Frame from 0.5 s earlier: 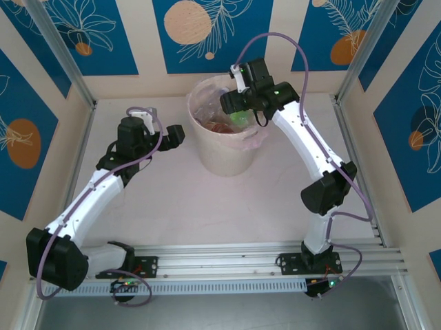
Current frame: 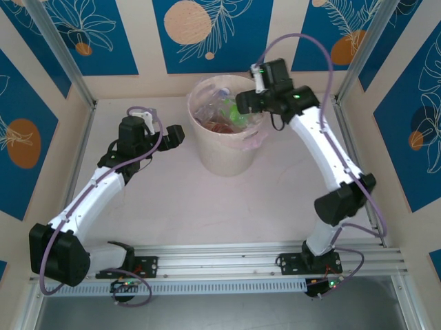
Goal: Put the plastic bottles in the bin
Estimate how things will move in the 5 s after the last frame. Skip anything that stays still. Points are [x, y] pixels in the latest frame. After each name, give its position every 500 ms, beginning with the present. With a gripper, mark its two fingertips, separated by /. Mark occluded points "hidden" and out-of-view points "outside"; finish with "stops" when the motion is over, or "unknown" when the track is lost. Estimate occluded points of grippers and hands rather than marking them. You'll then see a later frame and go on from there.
clear bottle with orange label: hidden hidden hidden hidden [258, 128] [272, 123] [289, 117] [298, 105] [253, 87] [214, 105] [203, 116]
robot's left gripper: [159, 135]/[180, 130] [159, 137]/[179, 130] [157, 138]/[177, 130] [155, 138]/[175, 130] [155, 140]/[175, 132] [154, 140]/[174, 132] [155, 141]/[174, 133] [163, 134]/[179, 130] [167, 139]/[182, 134] stops
robot's right gripper: [243, 101]/[267, 95] [291, 90]/[313, 98] [270, 108]/[288, 118] [242, 117]/[261, 122] [252, 127]/[266, 129] [260, 129]/[272, 131] [282, 114]/[295, 118] [288, 101]/[301, 105] [244, 87]/[257, 82] [200, 107]/[211, 98] [201, 114]/[215, 102]

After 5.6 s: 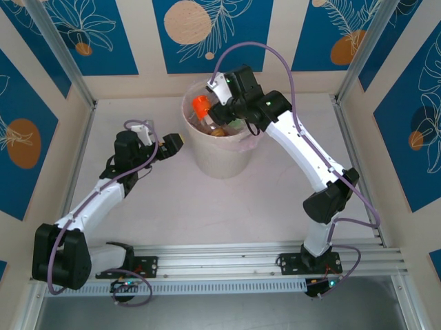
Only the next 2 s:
robot's left gripper: [166, 144]/[181, 138] [157, 145]/[175, 138] [107, 149]/[133, 138] [111, 162]/[136, 156] [128, 164]/[152, 163]
robot's right gripper: [213, 112]/[226, 100] [233, 104]/[256, 91] [312, 123]/[341, 131] [313, 154]/[334, 166] [302, 153]/[324, 162]

